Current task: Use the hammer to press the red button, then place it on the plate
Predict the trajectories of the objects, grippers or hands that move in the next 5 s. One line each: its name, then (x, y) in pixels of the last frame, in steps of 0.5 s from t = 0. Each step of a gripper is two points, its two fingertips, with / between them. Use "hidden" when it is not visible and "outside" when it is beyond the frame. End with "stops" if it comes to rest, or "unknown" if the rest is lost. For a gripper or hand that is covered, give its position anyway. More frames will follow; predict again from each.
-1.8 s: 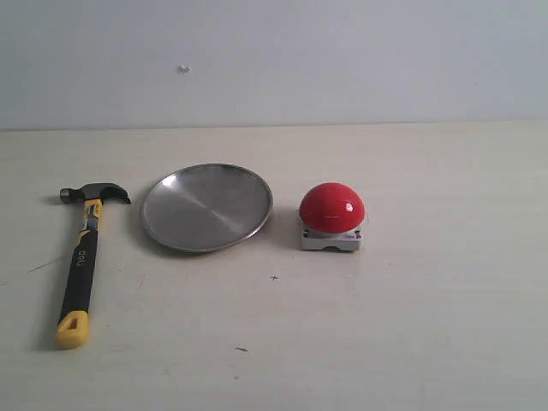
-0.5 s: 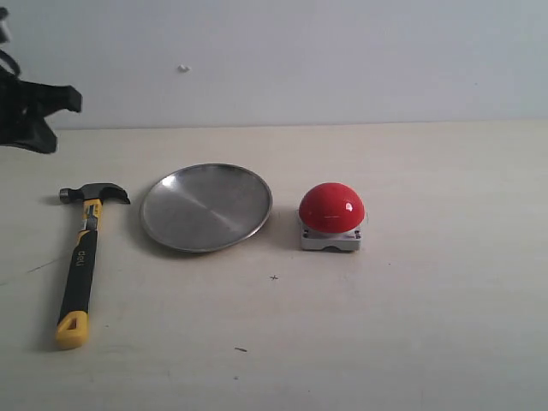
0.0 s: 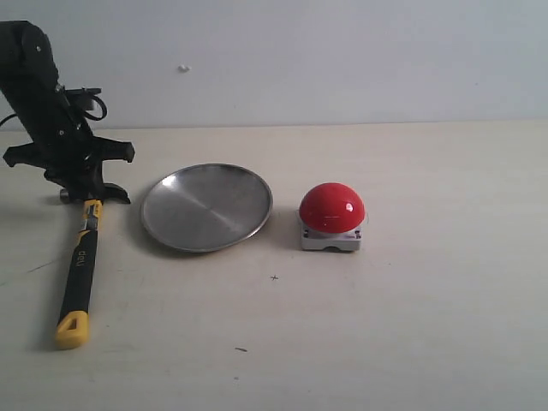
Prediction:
black and yellow claw hammer: (83, 261) (83, 261) (83, 261) (70, 264) (75, 199) (104, 195) (132, 191) (161, 187) (176, 180) (190, 173) (203, 168)
robot's left gripper: (88, 198)/(105, 197) (78, 205)/(117, 201) (73, 221)/(110, 217) (82, 226)/(104, 224) (84, 148)/(106, 146) (82, 53)/(110, 47) (56, 90)/(84, 83) (145, 115)/(171, 110) (213, 121)/(239, 118) (221, 89)/(249, 87) (198, 95)/(224, 89)
robot's right gripper: outside outside outside outside outside outside outside (507, 297)/(513, 291) (408, 259)/(438, 247) (266, 258)/(295, 235) (191, 213)/(234, 191)

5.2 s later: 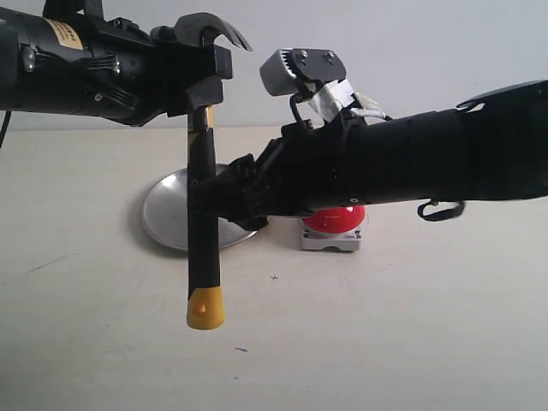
black and yellow claw hammer: (204, 169) (206, 167) (213, 159) (227, 195) (300, 144) (357, 147) (360, 167) (360, 173) (379, 206) (398, 238) (382, 226)
robot's left gripper: (198, 97)/(225, 91) (199, 96)/(226, 89) (200, 94)/(226, 87) (178, 79)/(251, 72) (138, 111)/(139, 111) outside outside outside outside stops
robot's right gripper: (190, 202)/(235, 184) (175, 199)/(218, 188) (185, 198)/(203, 195) (196, 199)/(214, 197) (266, 148)/(286, 149) (326, 157)/(348, 157) (326, 170)/(348, 169) (332, 169)/(354, 167) (390, 199)/(414, 196) (367, 245)/(389, 241) (386, 128)/(411, 127)

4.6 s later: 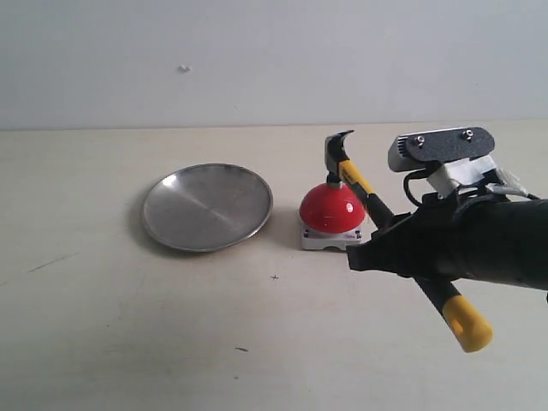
black and yellow claw hammer: (402, 245) (378, 222) (354, 198) (325, 179) (277, 174) (236, 171) (214, 202) (220, 196) (203, 189) (205, 203) (204, 207)
robot's right gripper: (371, 241)/(393, 237) (388, 122)/(413, 121) (345, 258)/(366, 256) (287, 181)/(308, 184) (241, 162)/(259, 168) (230, 168)/(248, 172) (189, 187)/(208, 190) (198, 192)/(215, 198) (187, 175)/(201, 184) (187, 197)/(201, 205) (190, 199)/(209, 209)

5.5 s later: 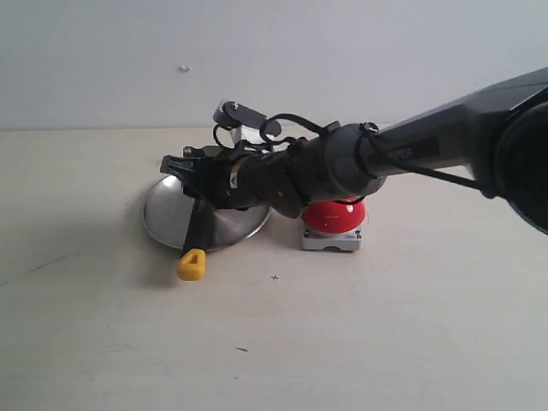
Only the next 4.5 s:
robot's right gripper: (184, 180)/(215, 190) (211, 156)/(211, 156) (261, 142)/(261, 142) (320, 181)/(320, 181) (493, 123)/(494, 123) outside outside stops

